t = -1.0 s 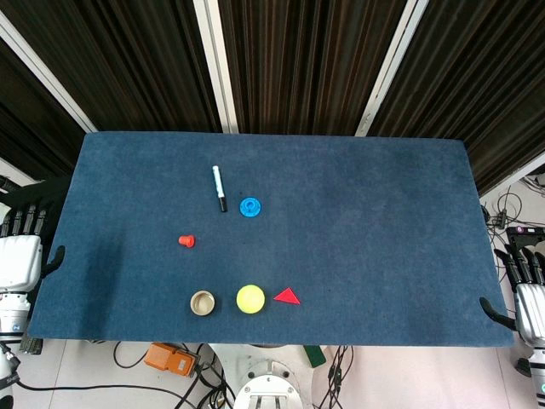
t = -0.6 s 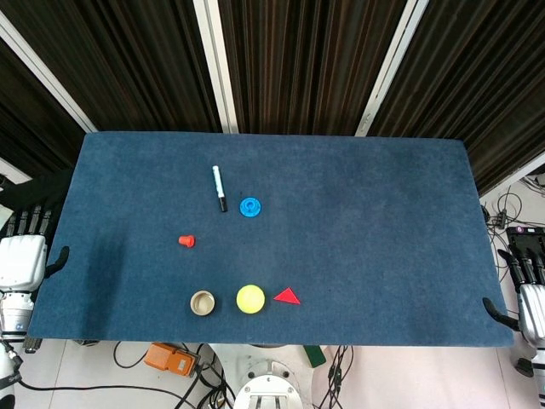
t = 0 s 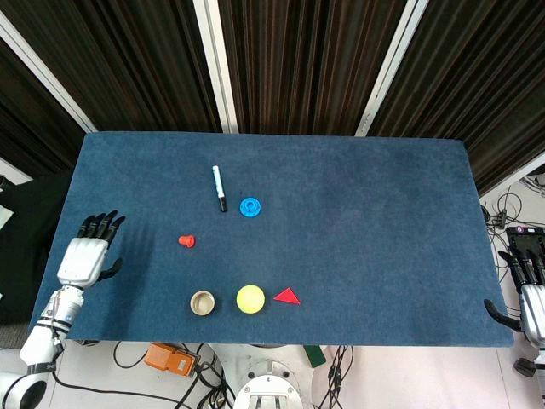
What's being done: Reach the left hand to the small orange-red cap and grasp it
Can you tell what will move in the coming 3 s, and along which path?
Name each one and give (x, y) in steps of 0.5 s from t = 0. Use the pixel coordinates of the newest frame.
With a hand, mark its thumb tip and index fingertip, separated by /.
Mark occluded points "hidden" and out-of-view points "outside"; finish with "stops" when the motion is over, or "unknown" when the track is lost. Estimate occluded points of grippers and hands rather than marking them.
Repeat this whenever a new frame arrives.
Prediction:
left robot hand: (120, 260)/(123, 218) (154, 247)/(162, 215) (166, 246)/(173, 222) (176, 249)/(182, 227) (183, 247)/(187, 232) stops

